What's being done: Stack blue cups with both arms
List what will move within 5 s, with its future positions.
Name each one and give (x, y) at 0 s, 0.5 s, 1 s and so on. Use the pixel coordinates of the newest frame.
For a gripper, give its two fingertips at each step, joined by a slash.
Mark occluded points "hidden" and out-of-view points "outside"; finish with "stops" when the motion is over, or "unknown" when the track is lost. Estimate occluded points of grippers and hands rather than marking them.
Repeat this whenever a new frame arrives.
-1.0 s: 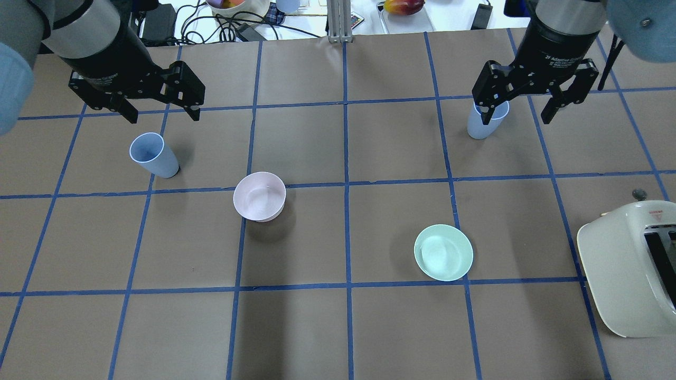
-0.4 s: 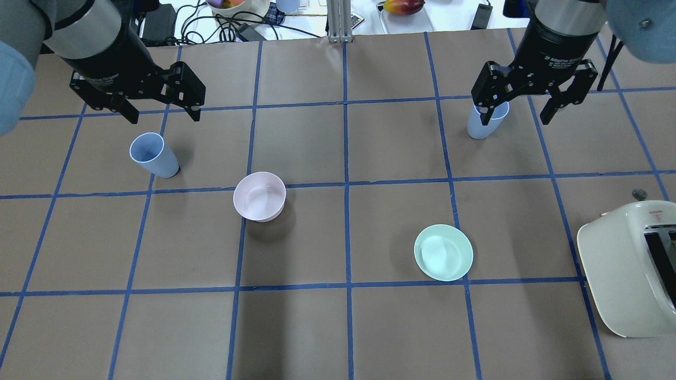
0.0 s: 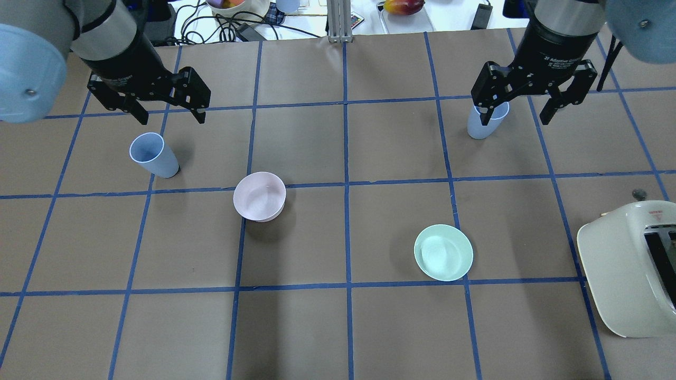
blue cup: (154, 155) (154, 155) (154, 155) (180, 138) (205, 120) (239, 125) (283, 160) (327, 195) (346, 210) stops
blue cup: (487, 115) (487, 115) (487, 115) (487, 115) (487, 115) (488, 114) (491, 112) (493, 111) (468, 117) (422, 130) (364, 168)
robot's left gripper: (149, 120)/(201, 118) (140, 128)/(182, 130) (144, 149)/(179, 152) (164, 154)/(167, 155) (185, 122)/(187, 123) (283, 113)/(284, 113) (357, 164)/(359, 165) (359, 208)/(362, 209) (339, 191)/(366, 194) (270, 136)/(317, 136) (196, 126)/(247, 126)
robot's right gripper: (484, 122)/(539, 122) (484, 114)/(537, 113) (494, 89)/(541, 90) (503, 89)/(544, 90) (496, 101)/(535, 102) (495, 113)/(525, 114) (508, 120)/(510, 120) (517, 113)/(519, 113) (489, 115)/(492, 115) (443, 131)/(446, 131) (377, 169)/(380, 169)

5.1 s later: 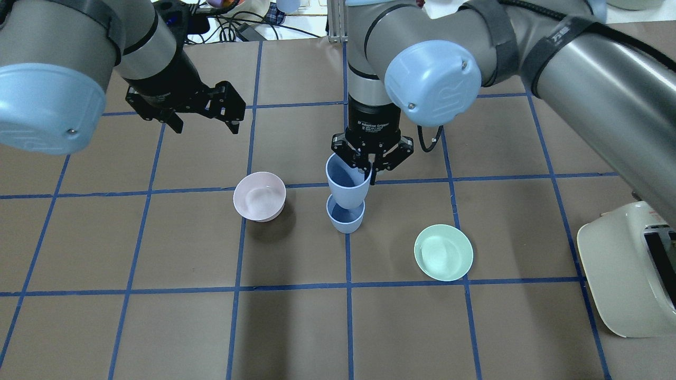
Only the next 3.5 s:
blue cup: (348, 180) (346, 194) (347, 198) stops
robot's left gripper: (184, 128)/(235, 129) (168, 128)/(220, 129) (168, 130)/(220, 131) stops
robot's right gripper: (369, 181)/(372, 181) (365, 196)/(368, 197) (364, 198)/(368, 198) (349, 184)/(382, 186) (387, 132)/(434, 134) (435, 119)/(487, 122) (466, 122)/(522, 123) (476, 122)/(532, 124)

